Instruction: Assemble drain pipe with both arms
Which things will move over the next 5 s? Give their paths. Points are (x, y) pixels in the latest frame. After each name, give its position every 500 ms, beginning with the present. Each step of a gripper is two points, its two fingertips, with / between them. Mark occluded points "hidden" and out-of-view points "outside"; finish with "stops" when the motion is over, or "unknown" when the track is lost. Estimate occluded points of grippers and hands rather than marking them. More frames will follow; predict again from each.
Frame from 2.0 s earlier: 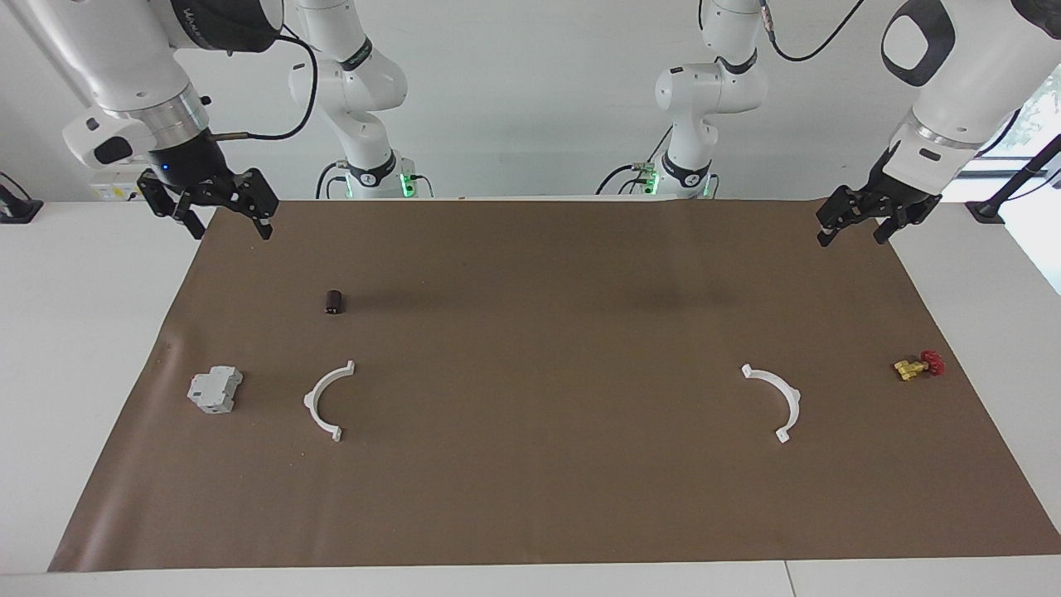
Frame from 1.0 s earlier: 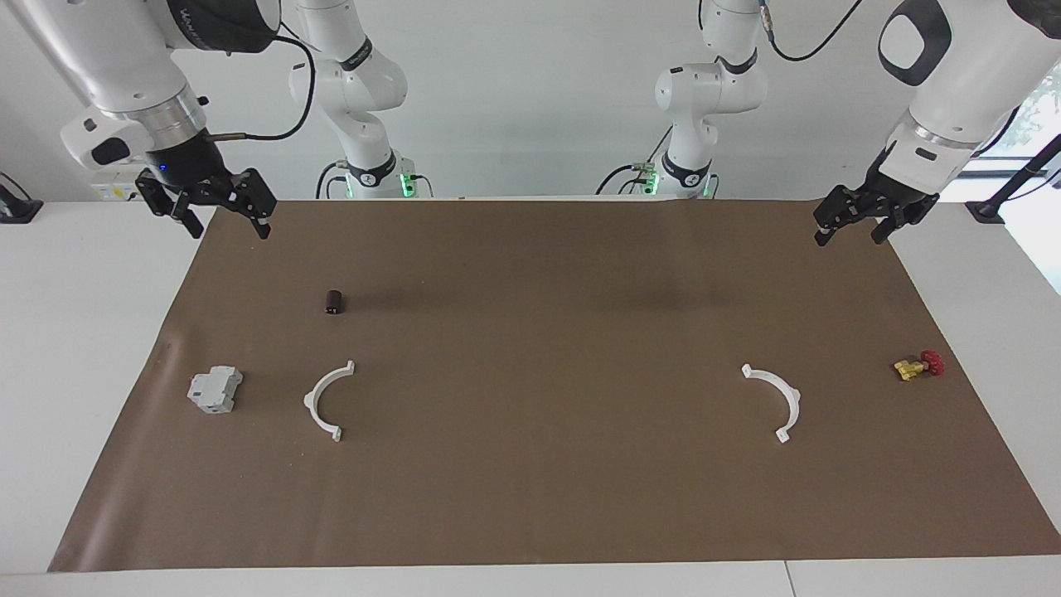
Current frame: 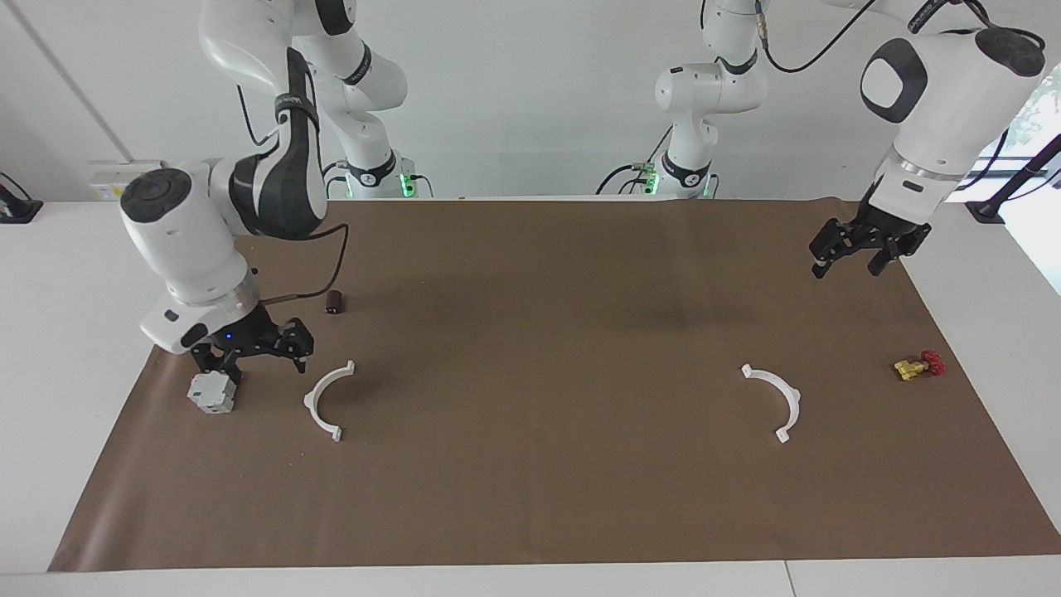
white half-ring pipe clamp: (327, 400) (327, 400) (327, 400) (327, 400) (327, 399) (332, 394) (385, 383) (517, 362) (560, 367) (568, 372) (569, 373)
white half-ring pipe clamp: (776, 400) (776, 400) (776, 400) (776, 400) (776, 399) (778, 396) (780, 395) (793, 389) (809, 365) (824, 333) (821, 322)
robot's left gripper: (822, 271)/(873, 268) (803, 342)/(852, 338) (790, 378)/(836, 373) (778, 396)/(820, 391) (778, 396)/(808, 391) (788, 397)/(797, 395) (788, 397)/(797, 395) (806, 390)/(815, 388) (819, 368)/(829, 366) (837, 332)/(847, 330) (839, 323)/(849, 321)
robot's right gripper: (240, 379)/(299, 369) (278, 412)/(326, 400) (294, 408)/(330, 399) (292, 404)/(323, 397) (299, 405)/(320, 400) (310, 405)/(320, 403) (402, 383)/(413, 382) (522, 361)/(533, 360) (545, 373)/(555, 372) (545, 377)/(561, 376) (484, 362)/(536, 362)

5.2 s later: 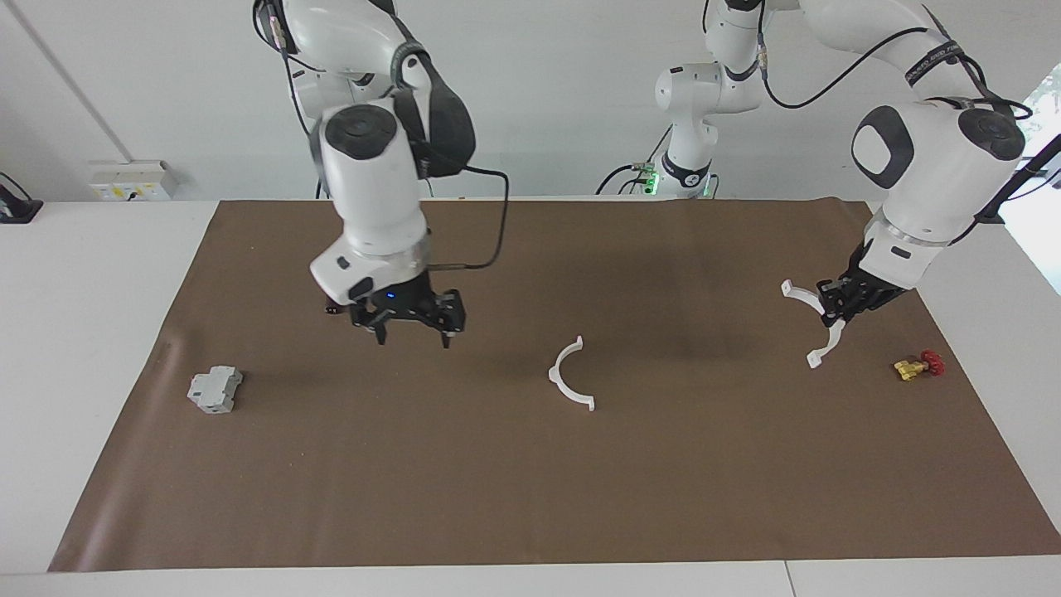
white half-ring pipe clamp: (817, 320) (774, 326) (704, 349) (628, 376) (619, 374) (610, 372) stops
robot's left gripper: (832, 323)/(842, 322) (754, 336)/(765, 334) (681, 362)/(691, 360) (638, 376)/(648, 373) (629, 375)/(638, 374) (618, 371)/(627, 369) (617, 374)/(626, 372) (617, 372)/(626, 370) (615, 371)/(625, 370) (609, 372)/(631, 368) (635, 368)/(678, 357)
robot's right gripper: (385, 340)/(444, 344) (245, 270)/(307, 277) (213, 236)/(274, 243) (199, 221)/(258, 228) stops

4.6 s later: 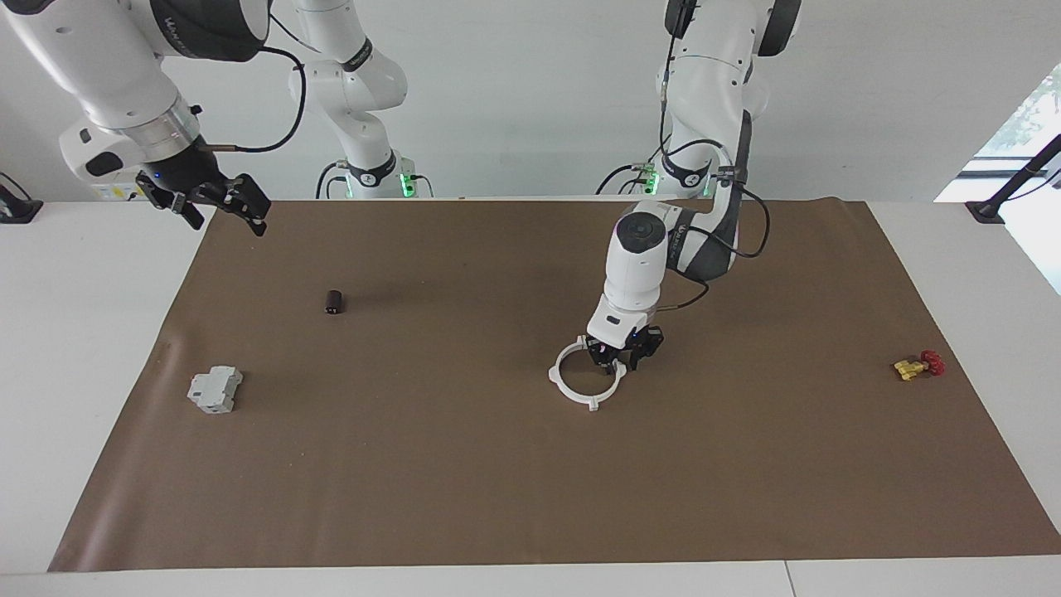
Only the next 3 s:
robot's left gripper: (608, 372)/(634, 368) (645, 368)/(688, 356) (728, 353)/(773, 341) (803, 297)/(851, 290) (854, 251)/(906, 245) stops

